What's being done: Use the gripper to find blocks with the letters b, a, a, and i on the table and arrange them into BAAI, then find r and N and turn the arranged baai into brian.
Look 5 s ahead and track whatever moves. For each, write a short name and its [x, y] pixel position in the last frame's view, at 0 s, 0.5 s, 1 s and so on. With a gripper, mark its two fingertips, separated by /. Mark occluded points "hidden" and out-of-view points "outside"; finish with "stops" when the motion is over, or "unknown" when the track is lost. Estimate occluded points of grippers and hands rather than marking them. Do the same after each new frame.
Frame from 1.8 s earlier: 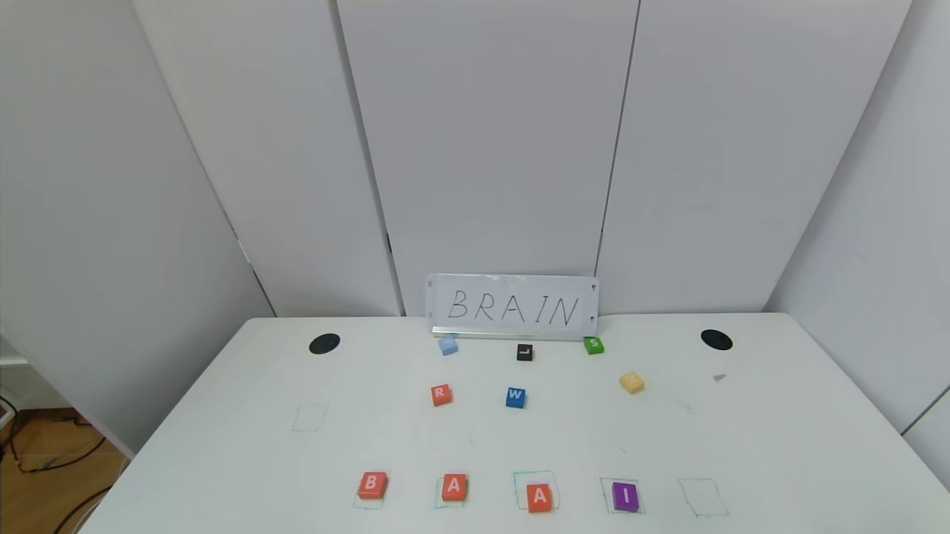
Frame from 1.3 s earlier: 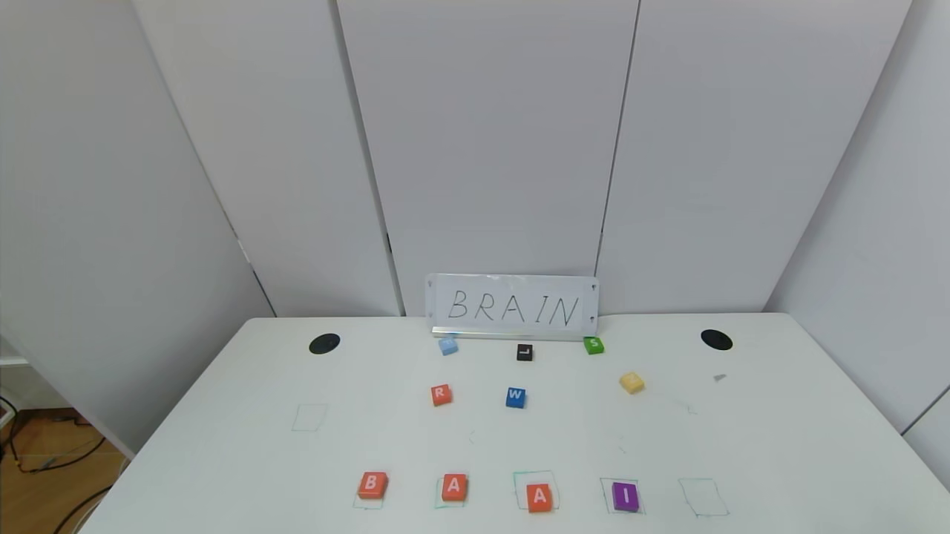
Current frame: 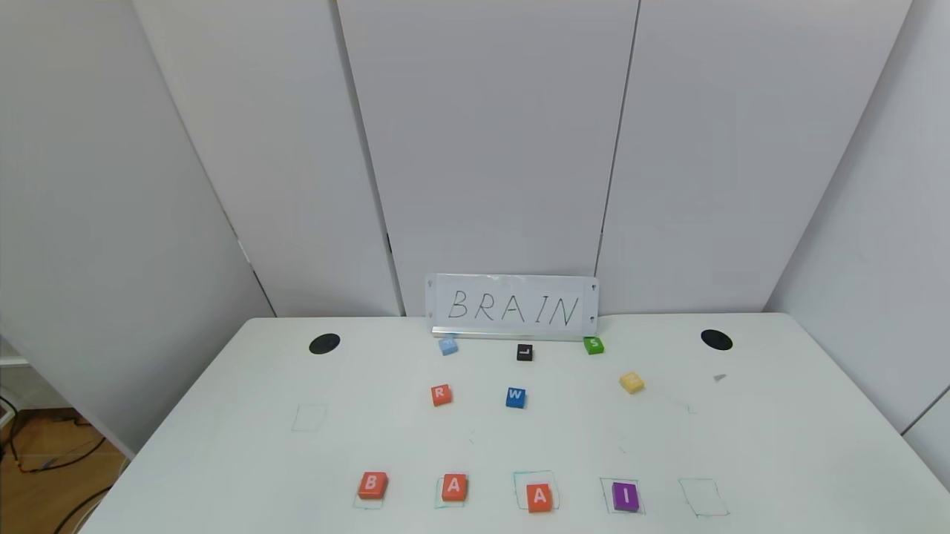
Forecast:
robot's left gripper: outside outside/[91, 420] [90, 382]/[200, 385] [161, 394]/[267, 373] [277, 403]/[369, 385] [339, 429]/[425, 415] [377, 462]/[458, 456] [401, 484]/[478, 481] [409, 489]/[482, 487] [409, 498]/[481, 496] [426, 496]/[473, 494]
robot's right gripper: outside outside [920, 337]/outside [860, 330]/outside [858, 336]/outside [864, 337]/outside [870, 338]/outside [869, 342]/outside stops

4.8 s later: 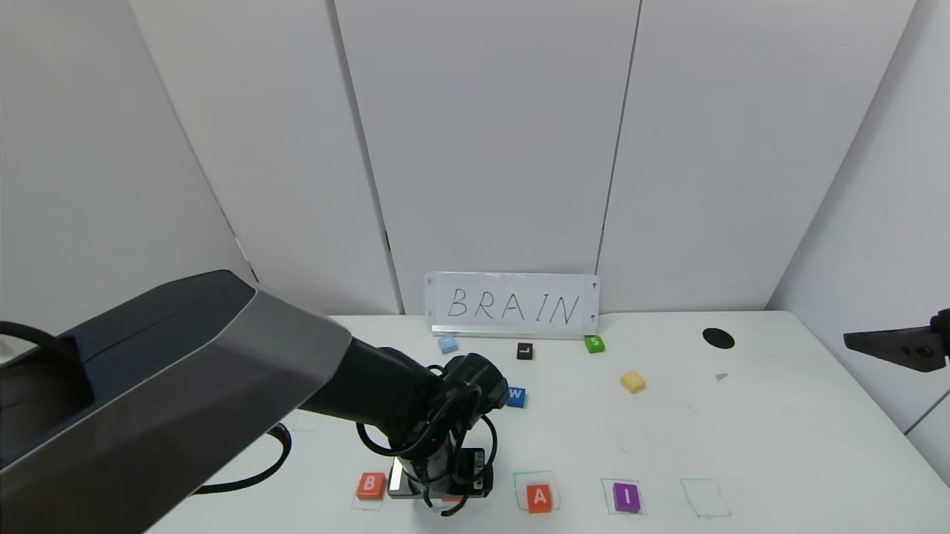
orange-red A block: [454, 487] hidden hidden hidden [387, 438] [343, 423] [325, 422] [306, 420] stops
robot's left gripper: [412, 497]/[481, 496] [440, 497]/[459, 497] [440, 498]/[459, 497] [431, 481]/[451, 481] [379, 445]/[399, 446] [329, 429]/[347, 430] [293, 420]/[310, 421] [279, 425]/[297, 426] [285, 428]/[302, 427] [289, 427]/[306, 427] [283, 427]/[311, 426]

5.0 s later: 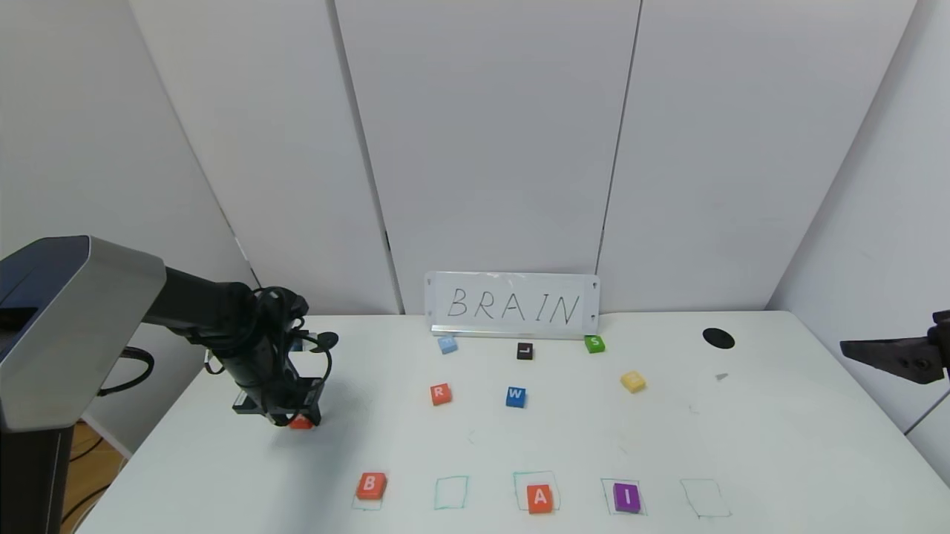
robot's left gripper: [283, 427]/[311, 426] [271, 427]/[321, 425] [267, 420]/[327, 415] [285, 408]/[350, 392] [336, 399]/[399, 374] [374, 394]/[433, 371] [390, 399]/[448, 382] [396, 397]/[454, 384] [401, 396]/[458, 384] [404, 402]/[460, 387] [417, 399]/[446, 391]

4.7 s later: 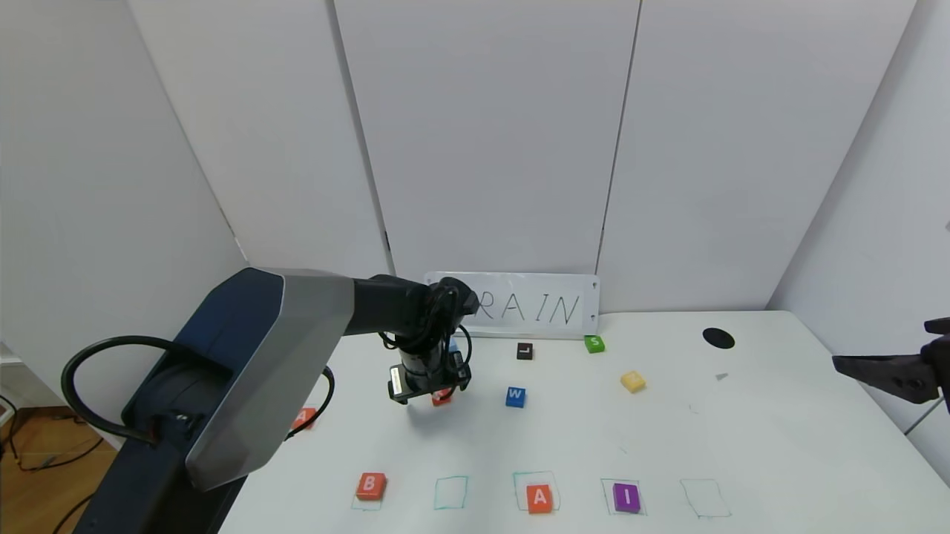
orange-red R block: [441, 395] [436, 395] [433, 395] [430, 400] [433, 418] hidden hidden hidden hidden hidden hidden
robot's left gripper: [406, 402]/[460, 387] [426, 397]/[440, 393] [426, 397]/[440, 393] [421, 399]/[436, 395] [421, 415]/[438, 413] [435, 442]/[453, 441] [436, 463]/[455, 462] [439, 477]/[458, 477] [439, 488]/[458, 488] stops

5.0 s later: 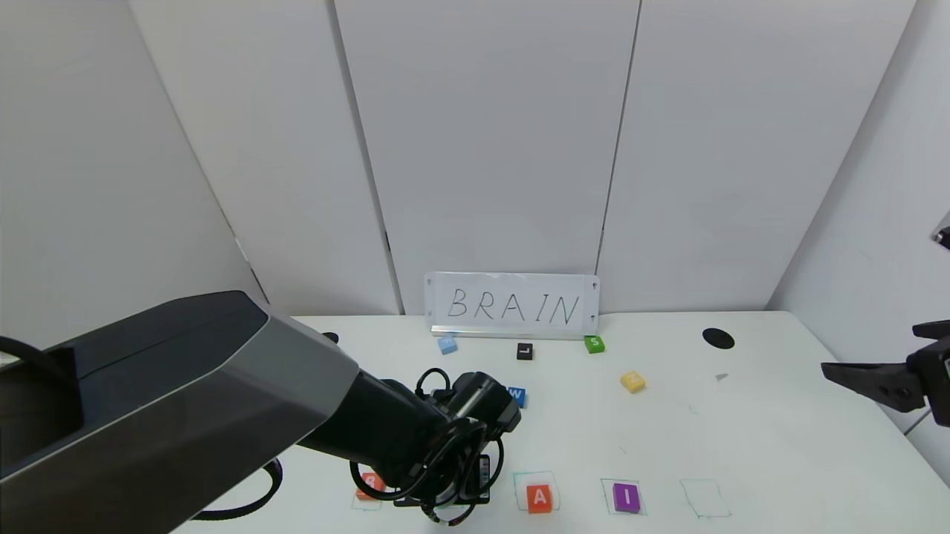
robot's left gripper: [441, 492]/[459, 491] [426, 493]/[473, 491] [420, 471]/[483, 472] [398, 435]/[471, 452] [349, 401]/[428, 424] [275, 360]/[353, 380] [250, 352]/[330, 369] stops
robot's right gripper: [841, 378]/[936, 341] [839, 379]/[934, 342] [838, 381]/[932, 343] [822, 390]/[913, 352] [795, 396]/[877, 359] [755, 381]/[830, 350] [691, 356]/[755, 338] [654, 350]/[707, 332] [628, 361]/[676, 345] [621, 377]/[667, 361] [614, 388]/[663, 372]

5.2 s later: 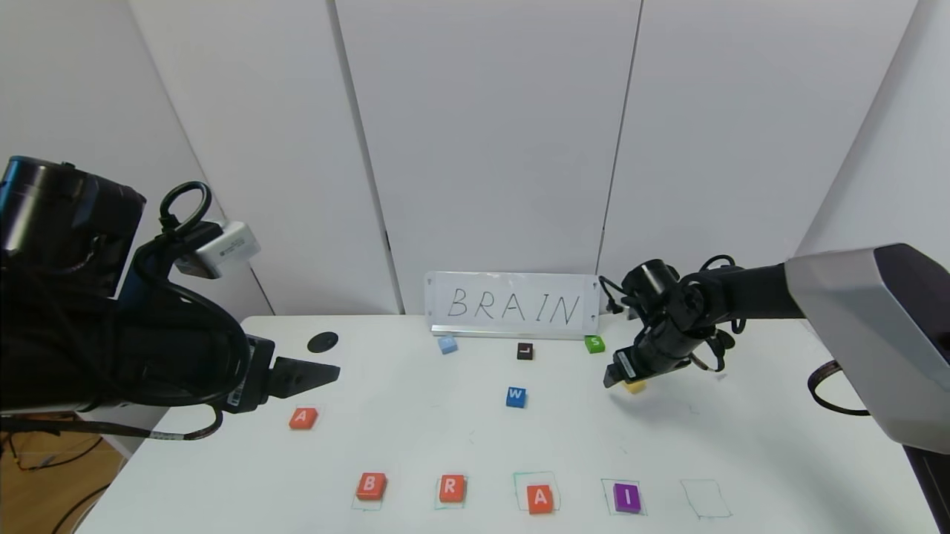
yellow N block: [632, 383] [632, 383] [632, 383] [631, 384] [641, 401] [673, 429] [714, 465] [735, 507] [732, 518] [719, 511] [713, 504]
robot's left gripper: [252, 355]/[332, 374] [253, 356]/[333, 375] [255, 357]/[334, 377] [256, 358]/[335, 378] [257, 360]/[335, 381] [263, 365]/[341, 388] [263, 367]/[341, 391] [255, 367]/[333, 396] [254, 369]/[331, 401] [254, 373]/[330, 407] [257, 378]/[334, 414]
robot's right gripper: [609, 387]/[658, 374] [605, 392]/[654, 378] [617, 391]/[641, 384] [622, 389]/[636, 385] [629, 397]/[643, 392] [671, 441]/[681, 430] [723, 485]/[724, 464] outside/[743, 510] outside/[745, 525] outside/[719, 510] [725, 528]/[715, 503]

